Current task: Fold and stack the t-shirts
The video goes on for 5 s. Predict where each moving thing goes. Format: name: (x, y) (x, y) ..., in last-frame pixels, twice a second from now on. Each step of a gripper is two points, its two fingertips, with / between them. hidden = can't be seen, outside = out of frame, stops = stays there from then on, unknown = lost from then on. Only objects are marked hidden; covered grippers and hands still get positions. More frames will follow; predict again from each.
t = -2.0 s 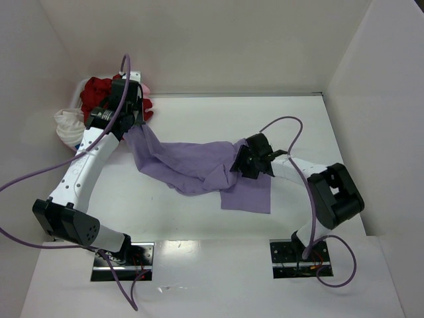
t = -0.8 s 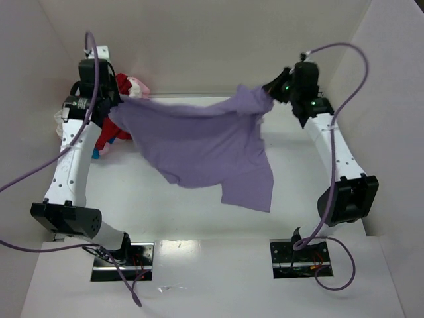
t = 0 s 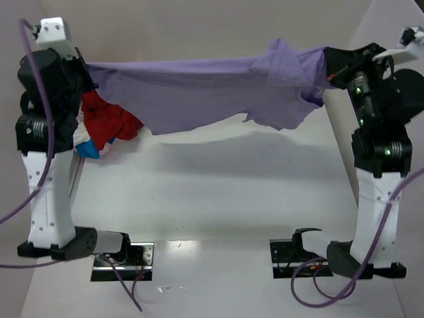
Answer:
purple t-shirt: (209, 89) (209, 138) (220, 180) (231, 157) (229, 152) (229, 151) (229, 150) (229, 150) (229, 152) (230, 167) (232, 173)
left gripper: (96, 87)/(98, 85) (66, 128)/(68, 126) (134, 111)/(136, 109) (159, 111)/(161, 110) (161, 93)/(166, 92) (156, 92)/(170, 90) (164, 117)/(182, 119) (173, 149)/(183, 151) (178, 169)/(181, 169) (179, 196)/(181, 196) (180, 194)/(186, 194)
right gripper: (324, 50)/(325, 54) (350, 97)/(352, 101) (301, 121)/(303, 124) (293, 121)/(295, 123) (288, 113)/(290, 115) (286, 106)/(288, 108) (285, 101)/(287, 104) (285, 101)/(287, 103) (284, 105)/(286, 108) (285, 110)/(287, 113) (286, 113)/(288, 116)

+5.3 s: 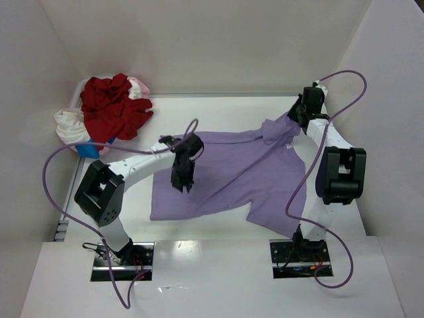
left gripper: (181, 192)/(189, 193) (166, 152)/(175, 151) (158, 140)/(169, 139) (154, 134)/(164, 132) (159, 139)/(166, 138) (162, 140)/(165, 140) (160, 131)/(162, 130) (158, 126)/(166, 126) (159, 132)/(166, 132) (158, 129)/(167, 129) (158, 125)/(168, 124)

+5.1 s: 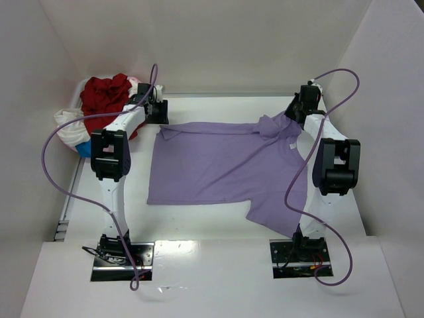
left gripper: (158, 124)/(168, 123) (160, 125)/(167, 124) (162, 126)/(165, 126) (162, 127)/(164, 126) (156, 113)/(159, 112) (161, 112)/(163, 110) (162, 116)/(164, 115) stops
right gripper: (284, 113)/(286, 116) (284, 113)/(286, 116) (284, 113)/(286, 116) (284, 110)/(286, 113) (284, 105)/(286, 108) (283, 108)/(286, 111) (276, 118)/(285, 124) (273, 126)/(285, 133) (274, 123)/(286, 131) (274, 119)/(287, 127) (275, 121)/(283, 127)

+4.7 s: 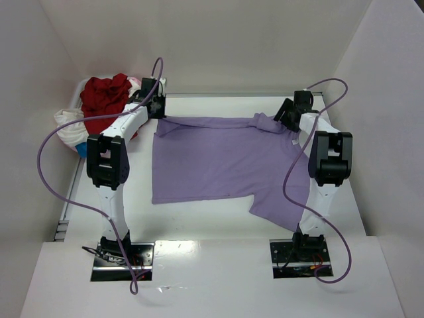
left gripper: (162, 119)/(165, 118) (162, 119)/(165, 118) (161, 117)/(163, 116) (153, 110)/(156, 108) (153, 121)/(156, 120) (156, 142)/(159, 141) (155, 153)/(160, 153) (148, 158)/(160, 158) (158, 136)/(176, 136) (181, 142)/(191, 143) (183, 146)/(187, 146)
right gripper: (274, 120)/(287, 128) (275, 122)/(280, 126) (277, 114)/(279, 117) (282, 103)/(284, 105) (283, 116)/(285, 118) (282, 131)/(284, 133) (283, 140)/(285, 142) (283, 143)/(285, 145) (278, 143)/(292, 153) (270, 137)/(285, 147) (260, 141)/(272, 148)

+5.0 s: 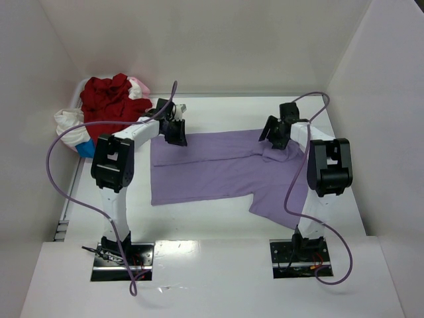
right gripper: (259, 140)/(272, 148) (266, 142)/(268, 145) (265, 142)/(267, 145) (264, 142)/(267, 146) (262, 150)/(265, 153) (260, 163)/(264, 166) (258, 159)/(268, 163) (255, 151)/(271, 156) (255, 152)/(261, 155) (254, 153)/(257, 155) (247, 161)/(255, 164)

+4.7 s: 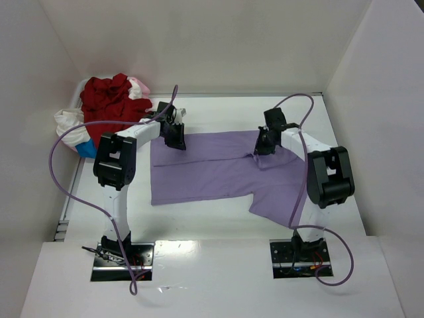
right gripper: (254, 153)/(257, 155) (241, 168)/(254, 172) (260, 153)/(270, 158) (277, 141)/(284, 146) (284, 137)/(287, 139) (292, 137)/(298, 142) (287, 139)/(301, 147) (285, 143)/(294, 149) (287, 146)/(289, 149) (286, 141)/(292, 146) (284, 136)/(295, 142)

